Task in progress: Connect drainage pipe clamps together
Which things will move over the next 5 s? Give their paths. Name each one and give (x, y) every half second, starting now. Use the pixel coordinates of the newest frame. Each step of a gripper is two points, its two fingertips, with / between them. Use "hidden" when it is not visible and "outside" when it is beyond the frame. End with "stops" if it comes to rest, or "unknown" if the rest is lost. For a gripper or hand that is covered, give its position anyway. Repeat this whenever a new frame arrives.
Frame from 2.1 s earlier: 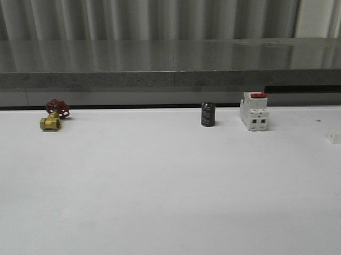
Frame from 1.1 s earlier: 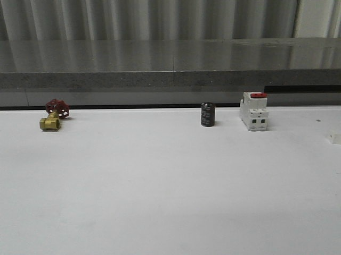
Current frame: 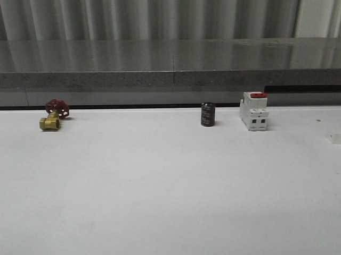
white half-ring pipe clamp: hidden hidden hidden hidden hidden hidden (68, 113) (98, 140) (114, 156) (117, 160) (117, 161)
robot's left gripper: outside outside outside outside outside outside (24, 115)/(34, 114) (88, 142)/(97, 141) (95, 158)/(104, 157) (94, 162)/(106, 160) (88, 156)/(115, 153)

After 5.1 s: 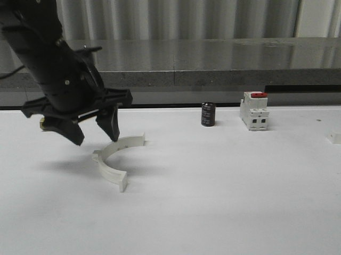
robot's left gripper: (87, 142)/(114, 139) outside outside outside outside stops

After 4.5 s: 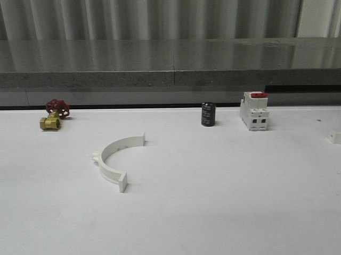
white half-ring pipe clamp: (340, 156) (340, 156) (340, 157) (340, 155) (316, 142) (246, 137) (181, 153) (165, 159) (161, 158) (158, 159) (157, 160)
robot's right gripper: outside outside outside outside outside (248, 128)/(262, 128) (191, 154)/(203, 154) (177, 154)/(189, 154) (177, 155)/(189, 156) (174, 162)/(186, 163) (172, 161)/(184, 162)

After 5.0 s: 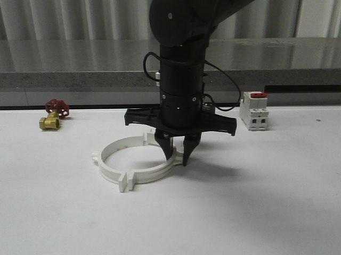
robot's right gripper: (172, 161)/(184, 162) (168, 161)/(180, 164) (164, 159)/(185, 162) (207, 80)/(228, 81) outside outside outside outside outside outside outside

